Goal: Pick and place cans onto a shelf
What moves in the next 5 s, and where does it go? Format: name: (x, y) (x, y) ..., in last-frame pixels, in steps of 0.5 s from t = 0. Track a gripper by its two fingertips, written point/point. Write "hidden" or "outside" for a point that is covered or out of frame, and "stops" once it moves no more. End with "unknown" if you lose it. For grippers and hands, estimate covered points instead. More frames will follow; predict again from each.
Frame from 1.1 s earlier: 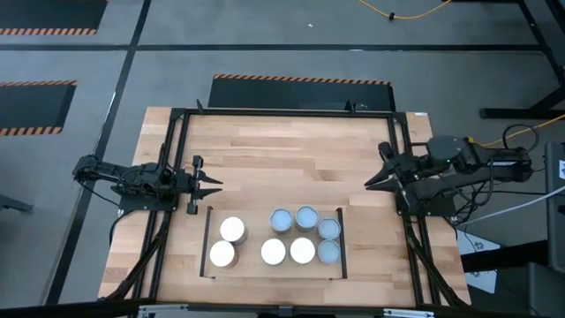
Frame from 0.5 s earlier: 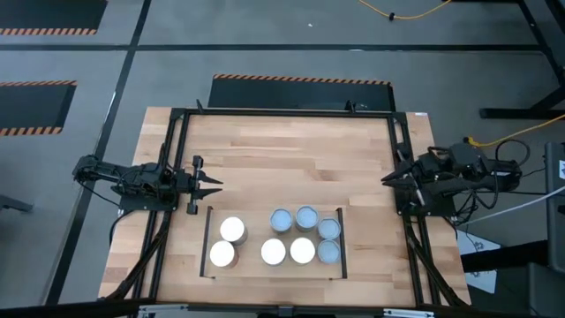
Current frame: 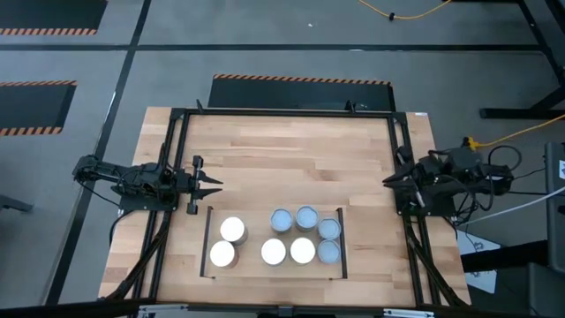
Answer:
robot's left gripper: (223, 184)/(222, 190) (223, 185)/(223, 190) (223, 185)/(223, 190) (223, 185)/(223, 190) (223, 185)/(223, 190) (223, 185)/(223, 190) (223, 183)/(223, 188) (224, 173)/(224, 178) stops
robot's right gripper: (384, 185)/(383, 182) (374, 189)/(373, 187) (365, 194)/(364, 191) (359, 192)/(358, 190) stops

